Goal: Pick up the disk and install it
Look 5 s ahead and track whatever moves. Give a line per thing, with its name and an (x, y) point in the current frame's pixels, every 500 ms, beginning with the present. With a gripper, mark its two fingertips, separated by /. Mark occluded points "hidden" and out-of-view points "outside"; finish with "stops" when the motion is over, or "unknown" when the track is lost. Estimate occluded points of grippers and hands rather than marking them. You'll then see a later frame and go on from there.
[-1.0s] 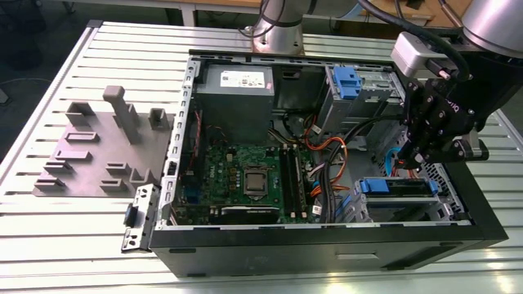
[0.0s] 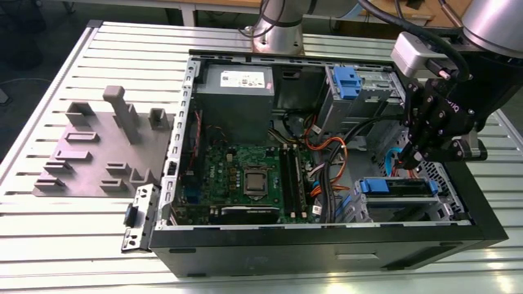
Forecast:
black robot gripper: (398, 157)/(403, 168) (397, 157)/(402, 168) (396, 158)/(400, 168) (395, 158)/(399, 168) (394, 162)/(398, 172) (393, 166)/(397, 176) (393, 170)/(396, 180) (392, 173)/(395, 184) stops

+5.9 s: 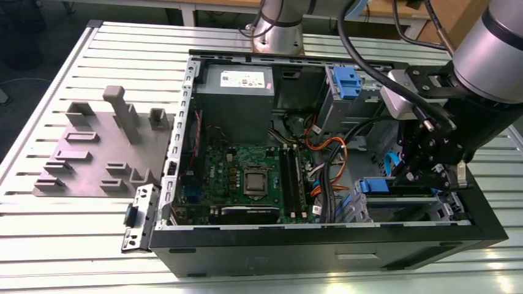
black robot gripper: (392, 175)/(395, 185) (392, 175)/(395, 185) (392, 175)/(395, 185) (392, 175)/(395, 185) (392, 176)/(395, 186) (392, 177)/(394, 187) (392, 177)/(394, 187) (392, 176)/(395, 187) (395, 172)/(396, 185) (398, 169)/(399, 183) (401, 167)/(404, 178)

